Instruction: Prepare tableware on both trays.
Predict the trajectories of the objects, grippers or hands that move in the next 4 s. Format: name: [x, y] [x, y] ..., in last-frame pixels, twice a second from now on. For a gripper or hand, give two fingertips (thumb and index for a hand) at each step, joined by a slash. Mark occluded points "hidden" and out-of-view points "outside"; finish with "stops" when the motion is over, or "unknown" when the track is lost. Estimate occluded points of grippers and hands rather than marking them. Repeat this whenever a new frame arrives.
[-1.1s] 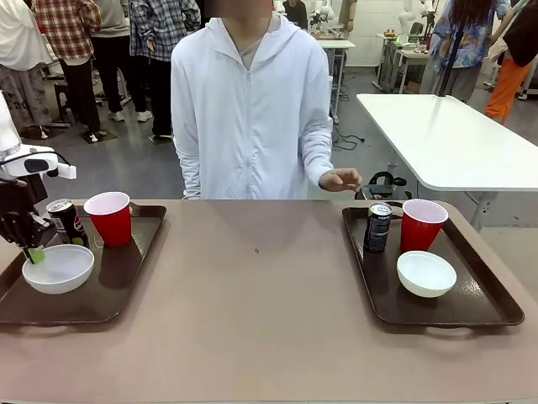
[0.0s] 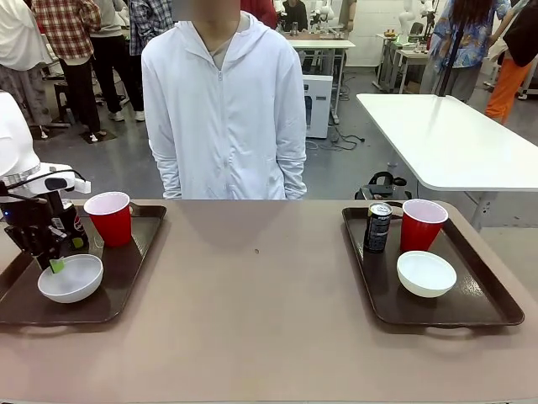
human hand on the left: outside outside outside outside outside outside outside [127, 193]/[122, 196] [139, 180]/[134, 186]
robot's left gripper: [62, 271]/[45, 266] [70, 249]/[38, 241] [80, 218]/[42, 211] [77, 214]/[34, 206] [78, 215]/[36, 208] [68, 164]/[37, 175] outside outside outside

